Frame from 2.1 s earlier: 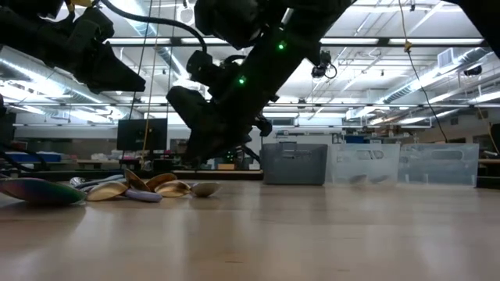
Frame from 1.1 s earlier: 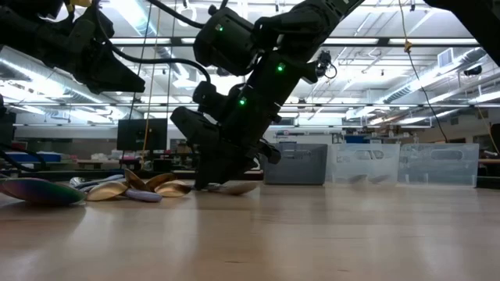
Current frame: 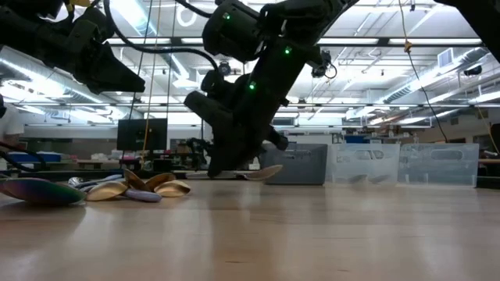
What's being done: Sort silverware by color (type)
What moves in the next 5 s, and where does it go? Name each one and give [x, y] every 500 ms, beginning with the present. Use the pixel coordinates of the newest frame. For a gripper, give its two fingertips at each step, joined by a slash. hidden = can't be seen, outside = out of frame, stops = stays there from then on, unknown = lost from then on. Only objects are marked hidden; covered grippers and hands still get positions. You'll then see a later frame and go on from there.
silver spoon: [237, 173] [244, 125] [251, 76] [263, 42] [277, 18] [303, 2] hidden [334, 1] [331, 5] [349, 28] [353, 45]
robot's right gripper: [213, 175]/[218, 176] [213, 131]/[218, 133] [222, 76]/[227, 79] [238, 35]/[242, 39] [253, 18]/[256, 22] outside outside outside [308, 5]/[310, 8] [329, 32]/[332, 34] [333, 51]/[336, 52]

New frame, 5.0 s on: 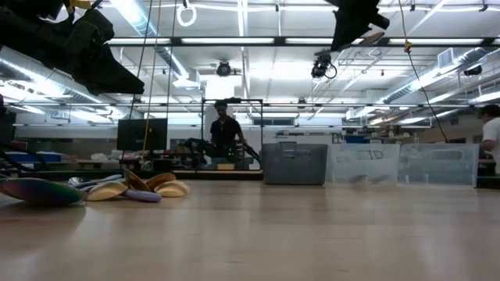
silver spoon: [353, 45] [350, 66] [353, 80] [357, 95] [361, 113] [362, 131] [365, 150] [359, 159] [360, 175] stops
robot's right gripper: [333, 51]/[336, 52] [333, 75]/[336, 75] [337, 90]/[340, 89] [341, 104]/[344, 102] [351, 121]/[352, 119] [346, 140]/[347, 137] [350, 159]/[351, 156] [347, 166]/[349, 163] [344, 170]/[348, 166] [344, 170]/[349, 166] [338, 152]/[343, 149]

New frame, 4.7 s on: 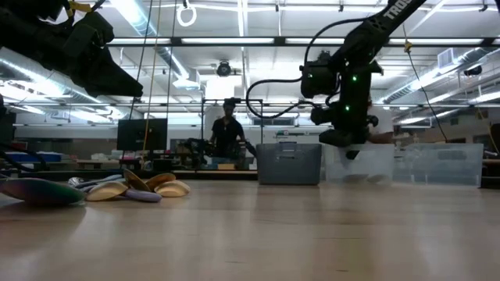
robot's right gripper: [345, 167]/[349, 163] [331, 139]/[336, 136] [311, 106]/[316, 104] [290, 79]/[296, 79] [260, 62]/[266, 66] [239, 57]/[246, 62] [222, 36]/[229, 43] [204, 13]/[211, 22] outside/[202, 0] [168, 13]/[177, 24] [161, 36]/[171, 46]

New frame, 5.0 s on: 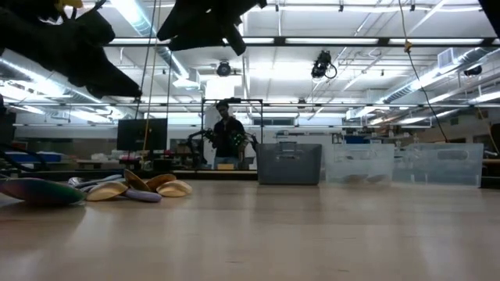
gold spoon: [134, 181] [134, 181] [134, 181] [134, 181] [135, 181] [139, 181] [145, 181] [151, 180] stops
pale gold spoon: [167, 189] [167, 189] [167, 189] [167, 189] [169, 189] [177, 189] [184, 188] [191, 188] stops
robot's left gripper: [139, 95]/[136, 89] [133, 121]/[127, 114] [145, 140]/[133, 136] [156, 163]/[141, 162] [153, 186]/[132, 187] [144, 189]/[131, 189] [136, 190]/[135, 190] [139, 181]/[139, 181] [147, 178]/[135, 180] [139, 190]/[128, 192] [139, 188]/[137, 189]
robot's right gripper: [161, 36]/[171, 46] [186, 37]/[194, 47] [231, 57]/[238, 62] [263, 63]/[267, 66] [284, 62]/[286, 64] [281, 53]/[283, 57] [277, 49]/[280, 54] [274, 47]/[276, 52] [272, 45]/[275, 51] [269, 43]/[272, 49] [268, 42]/[271, 48]

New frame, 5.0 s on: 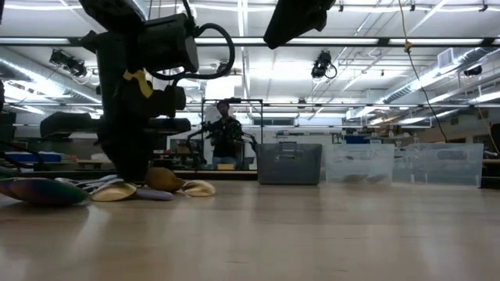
gold spoon: [152, 180] [165, 128] [178, 76] [209, 27] [220, 13] [227, 8] [234, 2] [235, 3] [237, 6] [239, 10] [240, 19]
robot's left gripper: [139, 188]/[137, 189] [151, 153]/[149, 153] [181, 83]/[179, 83] [220, 9]/[219, 9] outside outside outside outside outside outside [177, 45]/[172, 43]
robot's right gripper: [268, 42]/[271, 48] [270, 40]/[274, 46] [269, 31]/[274, 37] [254, 16]/[259, 22] [244, 4]/[249, 9] outside outside outside outside outside/[234, 0] [238, 21]/[239, 22]

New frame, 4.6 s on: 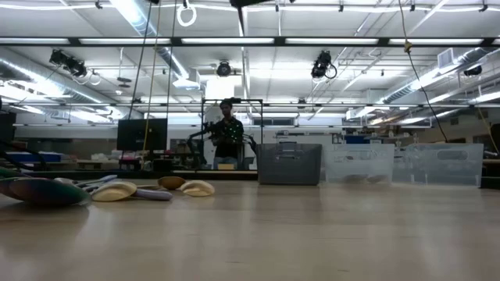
gold spoon: [240, 11] [239, 21] [239, 31] [248, 53] [263, 86] [274, 110] [279, 128] [281, 145] [284, 158] [287, 173] [287, 176]
robot's left gripper: outside [174, 52]/[169, 51] [163, 76]/[158, 75] [156, 89]/[150, 89] [157, 85]/[152, 85] [158, 87]/[154, 87] [159, 84]/[155, 84] [159, 85]/[155, 85] [159, 86]/[155, 87] [157, 89]/[152, 90] [155, 97]/[150, 97]
robot's right gripper: [234, 5]/[235, 6] [239, 26]/[240, 26] [239, 52]/[241, 53] [248, 71]/[249, 72] [270, 109]/[271, 109] [283, 130]/[285, 130] [288, 146]/[289, 146] [291, 163]/[292, 163] [293, 166]/[297, 166] [286, 155]/[291, 156] [247, 118]/[252, 120]

